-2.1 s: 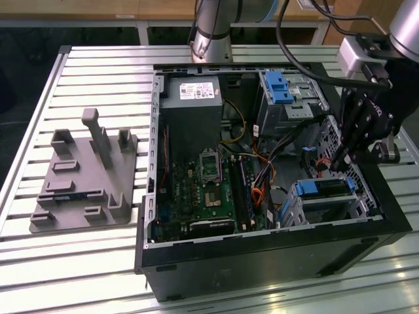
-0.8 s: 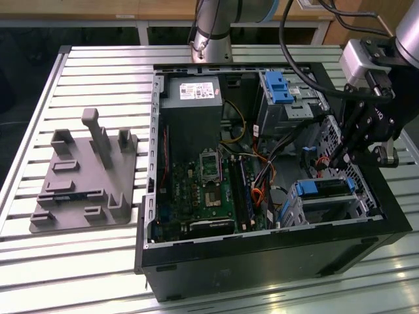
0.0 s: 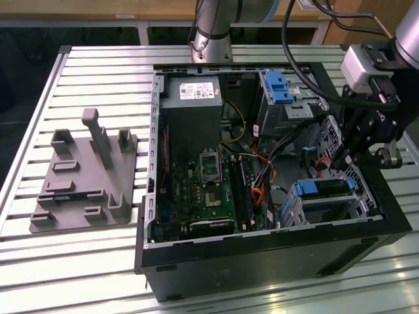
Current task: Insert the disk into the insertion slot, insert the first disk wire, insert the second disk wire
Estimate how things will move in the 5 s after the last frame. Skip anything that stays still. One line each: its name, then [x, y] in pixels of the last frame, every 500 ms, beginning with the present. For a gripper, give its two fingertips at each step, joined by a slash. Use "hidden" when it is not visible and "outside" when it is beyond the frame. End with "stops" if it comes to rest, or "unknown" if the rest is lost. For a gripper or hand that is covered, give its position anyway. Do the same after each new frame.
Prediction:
black power connector with red and orange wires: [334, 166] [334, 168] [335, 170] [335, 172] [335, 173] stops
gripper: [340, 146]/[341, 149] [340, 146]/[341, 149] [340, 146]/[341, 149] [341, 149]/[342, 152] [343, 152]/[344, 154] stops

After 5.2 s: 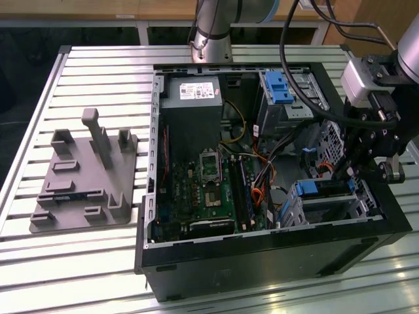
gripper: [343, 154]/[345, 157] [342, 155]/[344, 158] [343, 157]/[344, 159] [342, 157]/[344, 160] [342, 158]/[344, 160] [342, 158]/[343, 161] [341, 159]/[343, 161] [341, 160]/[343, 162] [340, 160]/[342, 163] [339, 153]/[346, 164] [344, 143]/[351, 155]

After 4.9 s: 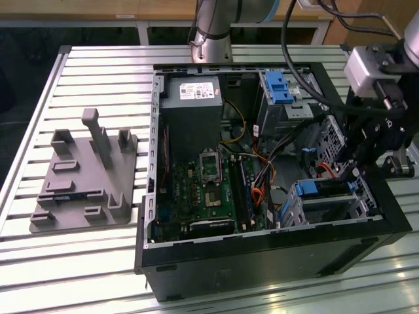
gripper: [343, 145]/[350, 157] [348, 136]/[356, 148] [349, 134]/[357, 146] [350, 132]/[358, 144] [351, 130]/[359, 143] [352, 128]/[360, 141] [353, 126]/[362, 139] [355, 124]/[363, 137] [355, 123]/[364, 135] [351, 118]/[360, 130] [348, 118]/[357, 129]

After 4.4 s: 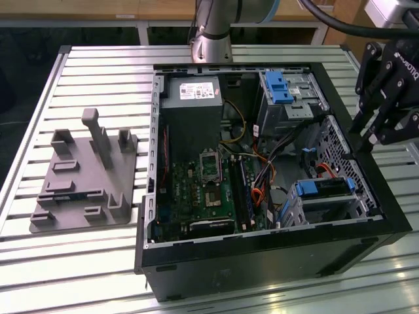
gripper: [352, 119]/[360, 131] [349, 118]/[358, 129] [345, 119]/[354, 129] [339, 120]/[347, 130] [331, 118]/[339, 128] [323, 119]/[331, 128] [318, 122]/[327, 130] [319, 124]/[328, 132] [318, 126]/[328, 135] [312, 129]/[322, 137] [309, 133]/[320, 140]

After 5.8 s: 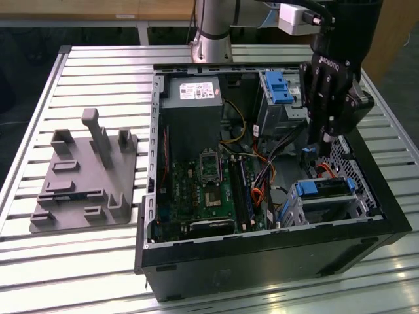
gripper: [312, 136]/[322, 143] [315, 136]/[325, 143] [312, 138]/[323, 145] [310, 138]/[320, 145] [310, 141]/[320, 148] [308, 141]/[318, 147] stops

